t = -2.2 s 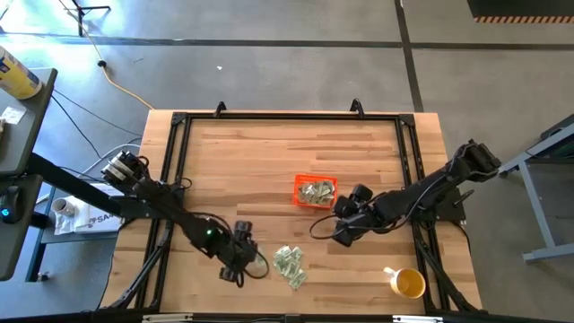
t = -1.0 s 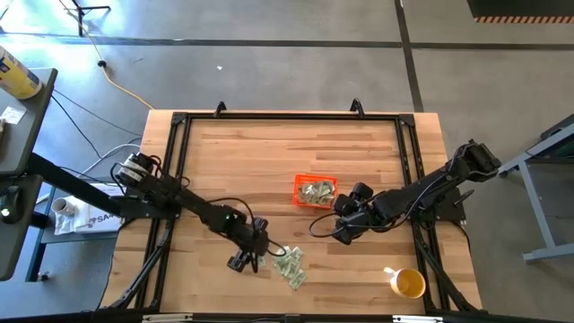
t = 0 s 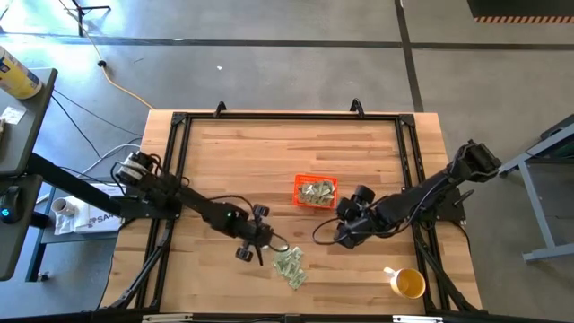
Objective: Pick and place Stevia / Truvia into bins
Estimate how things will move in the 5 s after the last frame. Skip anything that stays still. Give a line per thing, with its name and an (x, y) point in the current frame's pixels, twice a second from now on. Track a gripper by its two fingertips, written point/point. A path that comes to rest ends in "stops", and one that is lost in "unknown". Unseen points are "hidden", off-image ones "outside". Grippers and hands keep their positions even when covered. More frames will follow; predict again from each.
green sweetener packet: (264, 246) (300, 212) (313, 196) (316, 192) stops
green sweetener packet: (282, 253) (282, 253) (282, 253) hidden hidden hidden hidden (267, 227) (268, 228) hidden hidden
green sweetener packet: (283, 259) (283, 259) (283, 259) (283, 259) (283, 259) hidden hidden (269, 235) stops
robot's left gripper: (266, 235)/(265, 238) (298, 202)/(298, 205) (312, 185)/(312, 188) (285, 193)/(287, 207) (280, 233)/(285, 243) (278, 238)/(286, 253) (274, 231)/(278, 242) (277, 220)/(277, 221) (270, 222)/(271, 225) (267, 220)/(273, 233) (267, 224)/(270, 230)
robot's right gripper: (337, 219)/(344, 206) (339, 216)/(348, 203) (342, 216)/(351, 204) (343, 217)/(352, 204) (342, 222)/(348, 208) (340, 236)/(346, 222) (341, 238)/(347, 225) (341, 237)/(348, 224) stops

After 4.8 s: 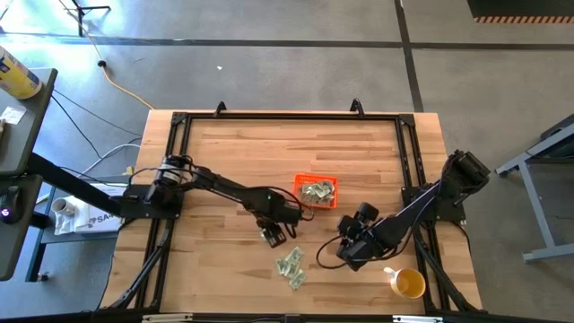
green sweetener packet: (269, 234) (269, 234) (269, 234) (269, 234) hidden hidden hidden hidden hidden (317, 195) (317, 195)
robot's left gripper: (266, 223)/(271, 232) (269, 227)/(270, 229) (294, 201)/(295, 201) (313, 186)/(315, 190) (268, 202)/(273, 216) (269, 228)/(274, 241) (271, 225)/(273, 233) (293, 208)/(293, 210) (315, 186)/(316, 189) (285, 193)/(288, 208) (271, 241)/(280, 251)
robot's right gripper: (342, 235)/(349, 221) (340, 231)/(348, 218) (341, 227)/(349, 214) (350, 226)/(358, 214) (349, 227)/(356, 214) (345, 236)/(349, 222) (345, 236)/(350, 222) (340, 223)/(349, 211) (342, 216)/(351, 205) (343, 219)/(351, 207) (333, 221)/(338, 207)

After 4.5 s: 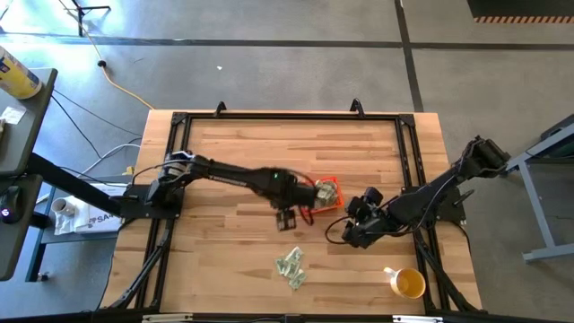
green sweetener packet: (283, 266) hidden hidden hidden hidden hidden hidden hidden hidden hidden (323, 197)
robot's left gripper: (285, 193)/(288, 208) (271, 241)/(280, 251) (275, 257)/(289, 267) (271, 252)/(273, 255) (302, 193)/(303, 193) (321, 184)/(321, 185) (317, 193)/(318, 196) (314, 182)/(315, 183) (313, 198)/(313, 200) (317, 191)/(318, 193) (296, 225)/(297, 229)
robot's right gripper: (343, 219)/(351, 207) (333, 221)/(338, 207) (334, 231)/(337, 217) (335, 232)/(340, 218) (344, 216)/(353, 203) (346, 215)/(355, 203) (347, 210)/(356, 198) (347, 208)/(357, 196) (350, 209)/(359, 198) (349, 208)/(359, 197) (353, 226)/(359, 213)

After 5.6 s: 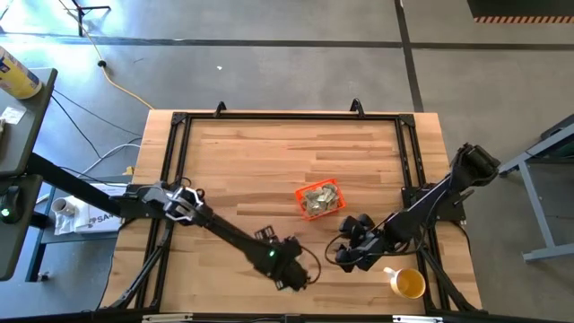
green sweetener packet: hidden (294, 256) hidden hidden hidden hidden hidden hidden hidden hidden (319, 200)
robot's left gripper: (276, 245)/(282, 259) (277, 265)/(284, 278) (288, 250)/(298, 262) (292, 245)/(302, 257) (290, 243)/(293, 248) (295, 235)/(295, 235) (322, 209)/(322, 210) (333, 182)/(333, 183) (319, 189)/(322, 196) (299, 212)/(304, 223) (286, 253)/(292, 263)
robot's right gripper: (335, 250)/(342, 238) (345, 266)/(353, 256) (348, 264)/(355, 252) (349, 261)/(356, 249) (350, 257)/(358, 245) (342, 249)/(350, 237) (373, 250)/(381, 237) (378, 244)/(383, 229) (370, 249)/(375, 235) (359, 247)/(361, 231) (354, 265)/(354, 249)

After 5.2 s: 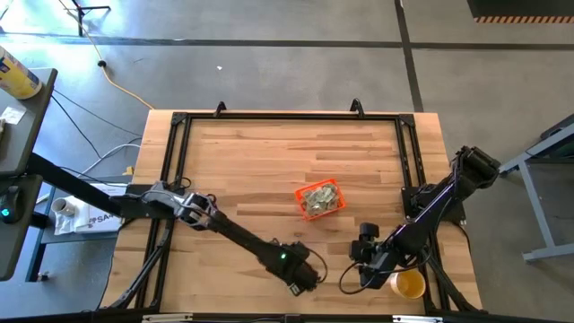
robot's left gripper: (286, 262)/(293, 271) (286, 254)/(293, 264) (287, 228)/(288, 230) (290, 202)/(290, 202) (316, 195)/(316, 195) (301, 201)/(304, 213) (296, 232)/(303, 243) (294, 268)/(300, 279) (292, 273)/(298, 284) (295, 255)/(296, 256) (290, 224)/(290, 224)
robot's right gripper: (354, 267)/(355, 251) (355, 266)/(356, 250) (340, 240)/(346, 226) (345, 218)/(353, 205) (358, 220)/(366, 208) (362, 224)/(369, 211) (356, 240)/(359, 226) (353, 236)/(355, 221) (347, 229)/(351, 214) (343, 221)/(350, 208) (340, 206)/(349, 195)

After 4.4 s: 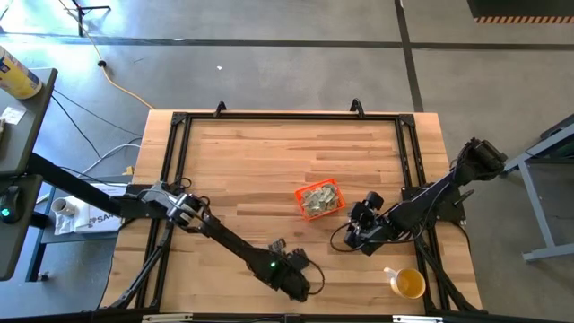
robot's left gripper: (294, 261)/(296, 265) (288, 232)/(288, 232) (312, 191)/(312, 191) (316, 195)/(316, 196) (306, 194)/(310, 205) (308, 189)/(305, 207) (289, 157)/(290, 170) (253, 165)/(258, 171) (265, 181)/(264, 191) (245, 186)/(242, 195) (224, 181)/(222, 191)
robot's right gripper: (344, 222)/(351, 210) (340, 208)/(349, 197) (351, 197)/(359, 185) (361, 197)/(369, 186) (342, 191)/(350, 180) (327, 183)/(337, 180) (329, 195)/(333, 187) (370, 169)/(372, 160) (380, 183)/(378, 171) stops

